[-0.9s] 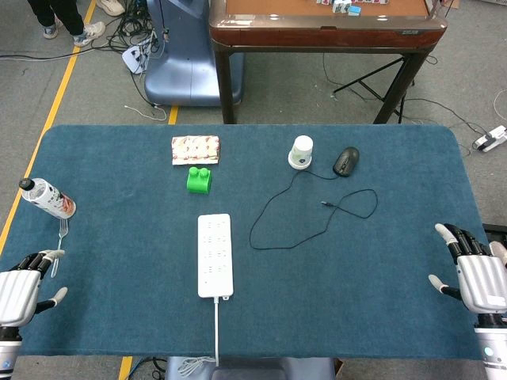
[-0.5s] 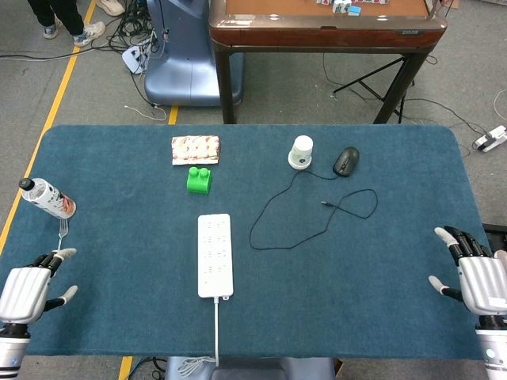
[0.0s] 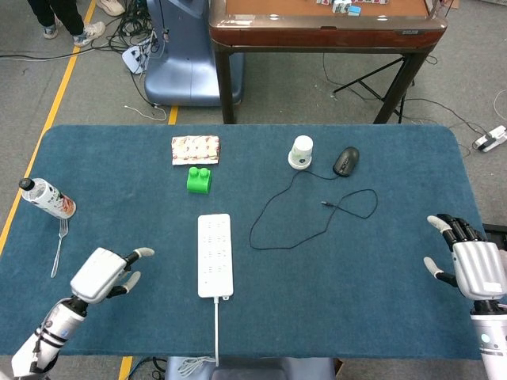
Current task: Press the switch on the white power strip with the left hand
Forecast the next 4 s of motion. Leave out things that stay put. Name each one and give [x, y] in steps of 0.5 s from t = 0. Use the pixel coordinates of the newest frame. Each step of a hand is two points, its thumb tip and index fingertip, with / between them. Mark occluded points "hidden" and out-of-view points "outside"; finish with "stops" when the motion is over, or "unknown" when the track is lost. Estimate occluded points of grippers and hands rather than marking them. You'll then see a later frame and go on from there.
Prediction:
left robot hand: [139, 273]/[152, 253] [176, 283]/[193, 269] [199, 288]/[219, 279] [198, 290]/[217, 280] [198, 291]/[216, 281] [199, 291]/[217, 281] [199, 291]/[217, 281] [194, 282]/[213, 271] [136, 253]/[154, 236]

